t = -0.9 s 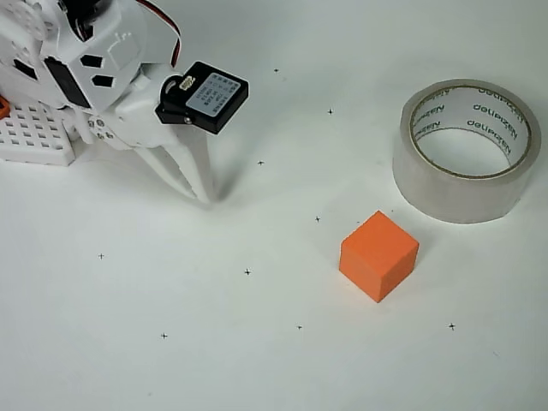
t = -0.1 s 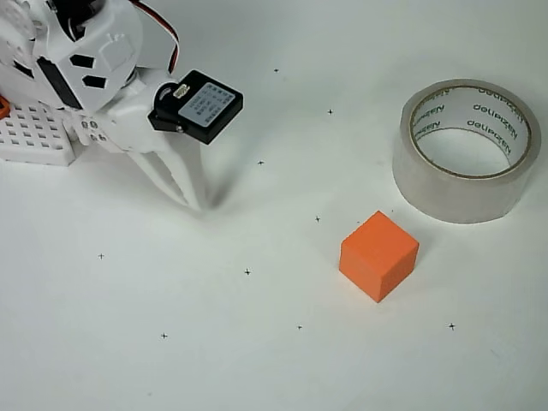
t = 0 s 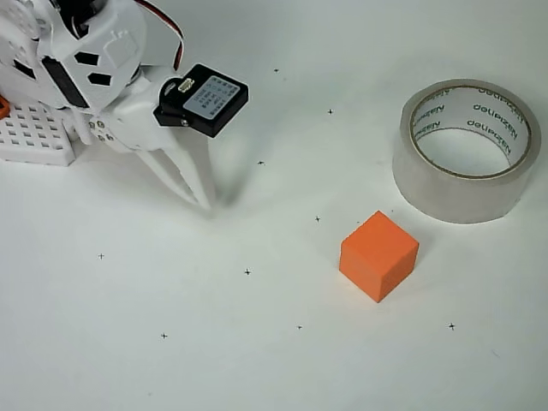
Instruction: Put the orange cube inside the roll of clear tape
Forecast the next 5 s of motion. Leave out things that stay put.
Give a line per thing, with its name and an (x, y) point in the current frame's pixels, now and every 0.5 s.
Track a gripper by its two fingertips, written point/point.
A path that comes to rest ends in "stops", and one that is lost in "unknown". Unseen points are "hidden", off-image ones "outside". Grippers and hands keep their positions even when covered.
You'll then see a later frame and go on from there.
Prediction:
orange cube: (378, 256) (378, 256) (378, 256) (378, 256) (378, 256) (378, 256) (378, 256) (376, 255) (374, 253) (386, 244) (402, 218)
white robot gripper: (200, 205)/(210, 209) (214, 193)/(223, 196) (229, 203)/(254, 212) (270, 207)/(320, 214) (299, 211)/(370, 218) (307, 221)/(391, 231) (321, 235)/(410, 245) (322, 252)/(411, 265) (332, 260)/(409, 271) (352, 256)/(417, 260) (371, 235)/(435, 233)

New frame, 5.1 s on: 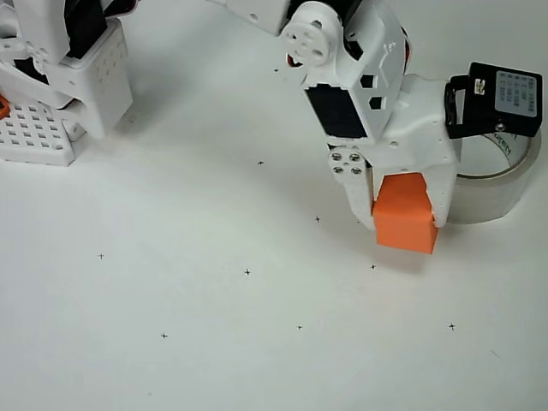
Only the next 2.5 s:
orange cube: (405, 212) (435, 163) (465, 113) (493, 78) (473, 121) (453, 157)
white robot gripper: (374, 230)/(439, 227) (405, 185)/(470, 173) (436, 140)/(500, 119) (464, 109)/(528, 81) (444, 115)/(520, 83) (432, 121)/(519, 86)

